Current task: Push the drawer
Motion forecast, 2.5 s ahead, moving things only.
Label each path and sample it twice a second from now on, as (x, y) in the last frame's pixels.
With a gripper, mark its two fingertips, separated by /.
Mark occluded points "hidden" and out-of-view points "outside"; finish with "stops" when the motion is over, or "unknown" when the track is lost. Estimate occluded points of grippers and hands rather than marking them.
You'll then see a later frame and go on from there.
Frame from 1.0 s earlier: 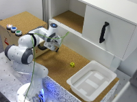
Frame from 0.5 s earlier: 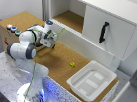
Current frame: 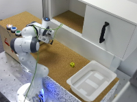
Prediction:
gripper: (46, 38)/(46, 38) (45, 37)/(45, 37) (46, 35)/(46, 35) (49, 35)/(42, 32) (49, 34)/(42, 32) (54, 33)/(48, 30)

